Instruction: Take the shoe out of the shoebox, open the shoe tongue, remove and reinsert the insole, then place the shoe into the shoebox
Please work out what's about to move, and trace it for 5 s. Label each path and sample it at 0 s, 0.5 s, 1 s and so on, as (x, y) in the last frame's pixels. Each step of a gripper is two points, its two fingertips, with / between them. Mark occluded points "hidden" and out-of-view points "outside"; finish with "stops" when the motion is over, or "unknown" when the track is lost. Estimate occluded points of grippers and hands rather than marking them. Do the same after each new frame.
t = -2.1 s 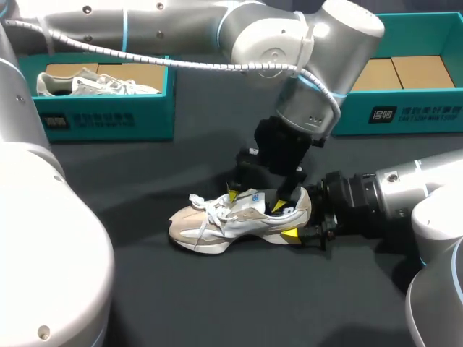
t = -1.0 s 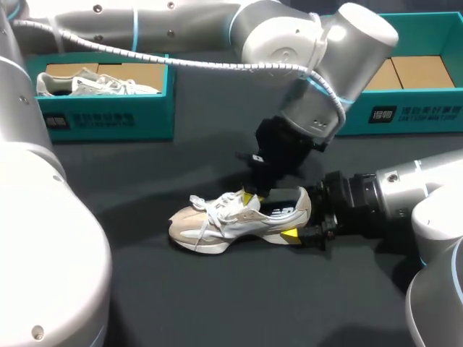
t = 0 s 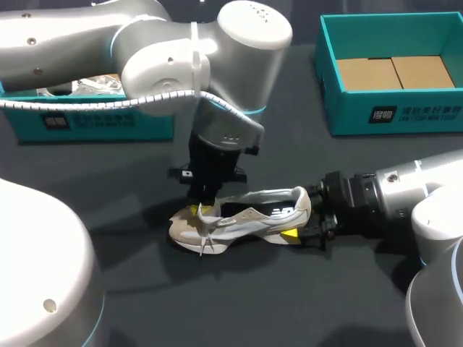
robot's left gripper: (196, 212)/(197, 212) (170, 220)/(187, 221) (164, 211)/(194, 213) (190, 168)/(216, 174) (223, 156)/(223, 156) (238, 167)/(238, 167) (253, 182)/(253, 182) (256, 190)/(256, 190) (264, 199)/(264, 199) (266, 206)/(266, 206) (259, 219)/(259, 219)

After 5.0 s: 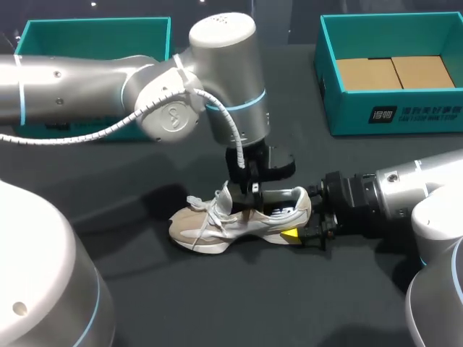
black and blue insole: (240, 218) (240, 218) (240, 218) (240, 215) (238, 211) (239, 206) (251, 201) (258, 201) stops
robot's left gripper: (259, 219)/(259, 219) (255, 219)/(254, 228) (257, 217)/(257, 231) (255, 215)/(255, 216) (247, 205)/(247, 206) (242, 197)/(242, 198) (263, 193)/(264, 194) (273, 185)/(275, 197) (273, 188)/(277, 206) (278, 192)/(283, 212) (285, 199)/(286, 201)

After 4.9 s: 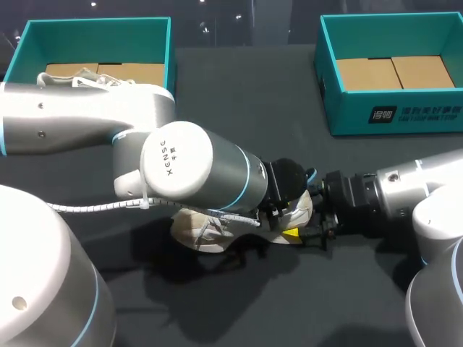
black and blue insole: (257, 201) (261, 198) (263, 201) (269, 195) (282, 181) (297, 152) (287, 137) (273, 138) (257, 140) (238, 143) (233, 147)
robot's left gripper: (285, 199)/(286, 203) (286, 191)/(286, 193) (282, 192)/(285, 202) (293, 192)/(293, 194) (305, 174)/(305, 176) (319, 144)/(320, 145) (307, 130)/(308, 131) (290, 124)/(290, 125) (272, 131)/(273, 132) (250, 134)/(250, 135) (245, 138)/(245, 139)

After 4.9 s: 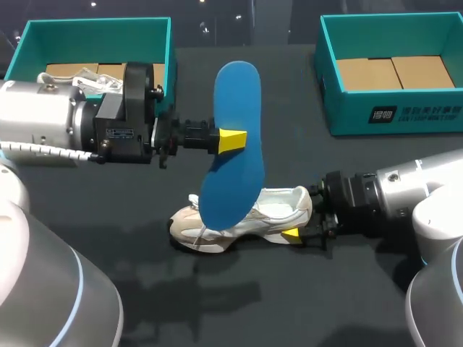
white and beige sneaker: (241, 220) (242, 220) (242, 220) (242, 220) (241, 221) (241, 222) (242, 221) (242, 221) (243, 218) (245, 213) (246, 208)
robot's right gripper: (283, 235)/(281, 207) (289, 237)/(289, 205) (300, 235)/(299, 202) (302, 230)/(303, 199) (300, 235)/(301, 202) (295, 230)/(296, 196) (281, 214)/(280, 180) (266, 210)/(265, 183) (264, 210)/(264, 198) (267, 205)/(267, 203) (273, 200)/(274, 198)

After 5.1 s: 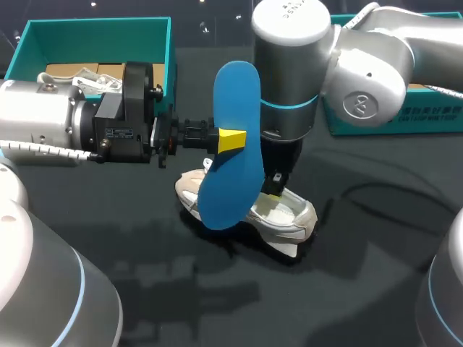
white and beige sneaker: (247, 207) (257, 204) (263, 203) (268, 202) (267, 210) (265, 216) stops
black and blue insole: (233, 147) (233, 147) (233, 147) (233, 147) (233, 147) (233, 147) (233, 147) (233, 147) (233, 147) (233, 147) (227, 137)
robot's right gripper: (274, 200)/(275, 198) (282, 205)/(284, 204) (290, 206)/(292, 206) (286, 209)/(288, 209) (284, 214)/(286, 214) (280, 223)/(282, 223) (276, 229)/(284, 229) (276, 208)/(310, 217) (285, 187)/(317, 203) (304, 166)/(325, 191) (299, 156)/(311, 186)

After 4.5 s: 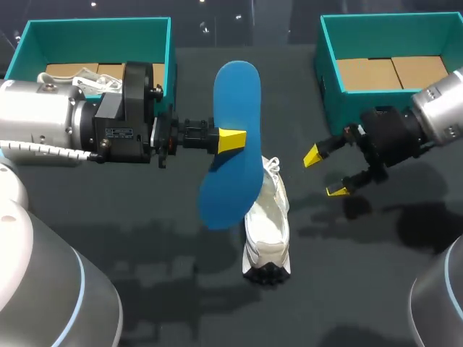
black and blue insole: (233, 147) (227, 137) (224, 126) (226, 119) (230, 120) (238, 125) (247, 129) (254, 133) (262, 136) (266, 136) (269, 135)
robot's left gripper: (244, 137)/(245, 139) (244, 137)/(244, 139) (231, 124)/(231, 127) (233, 122)/(233, 124) (237, 124)/(237, 126) (252, 142)/(251, 143) (257, 142)/(256, 143) (265, 146)/(265, 147) (272, 148)/(272, 149) (276, 151)/(276, 152) (279, 150)/(279, 151)
robot's right gripper: (304, 166)/(325, 191) (299, 156)/(311, 186) (296, 141)/(303, 175) (295, 142)/(302, 176) (295, 142)/(302, 176) (310, 120)/(312, 156) (310, 117)/(311, 152) (289, 113)/(287, 145) (277, 120)/(277, 140) (272, 124)/(272, 135) (272, 128)/(272, 130)

